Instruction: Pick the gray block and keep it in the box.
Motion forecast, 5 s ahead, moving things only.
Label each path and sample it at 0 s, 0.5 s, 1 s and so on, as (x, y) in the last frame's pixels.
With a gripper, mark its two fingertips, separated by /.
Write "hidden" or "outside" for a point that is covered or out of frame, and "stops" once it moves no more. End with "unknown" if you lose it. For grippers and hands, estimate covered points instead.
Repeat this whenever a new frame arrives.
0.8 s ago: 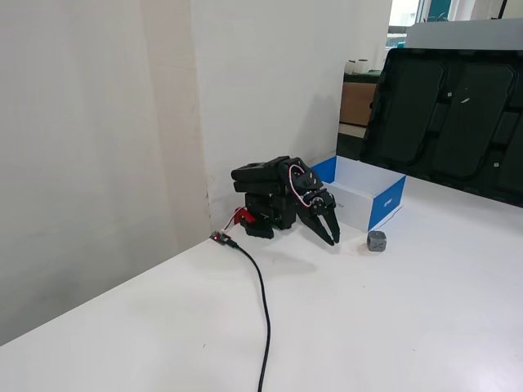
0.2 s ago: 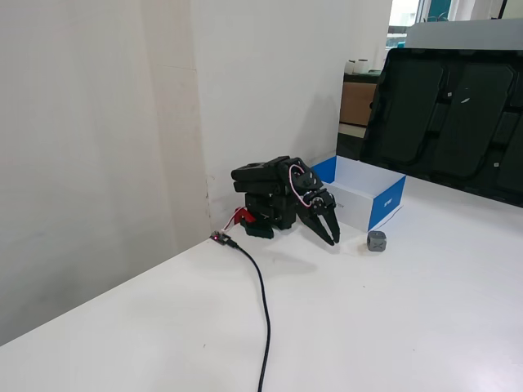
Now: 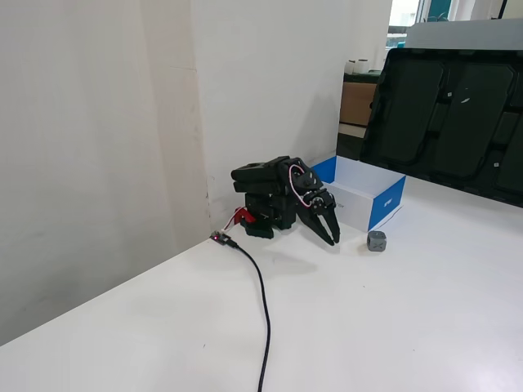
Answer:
gray block: (377, 241) (377, 241) (377, 241) (377, 241) (377, 241) (377, 241) (379, 234) (391, 202) (369, 171) hidden hidden
gripper: (335, 245)/(336, 245) (338, 243)/(338, 243) (347, 232)/(347, 232) (365, 228)/(374, 225) (369, 236)/(385, 236) (363, 240)/(378, 240) (365, 245)/(377, 245) (382, 221)/(394, 221) (364, 172)/(372, 167) (340, 173)/(352, 164) (363, 181)/(363, 181)

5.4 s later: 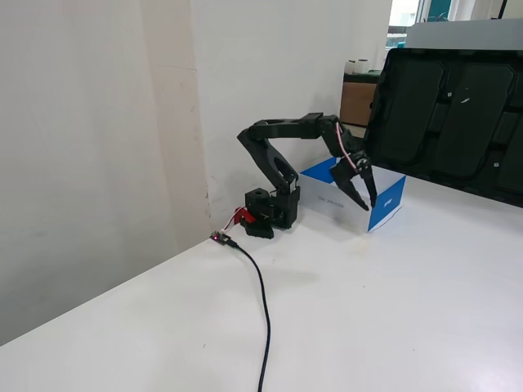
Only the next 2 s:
gripper: (370, 209)/(370, 209) (345, 235)/(345, 235) (340, 242)/(340, 242) stops

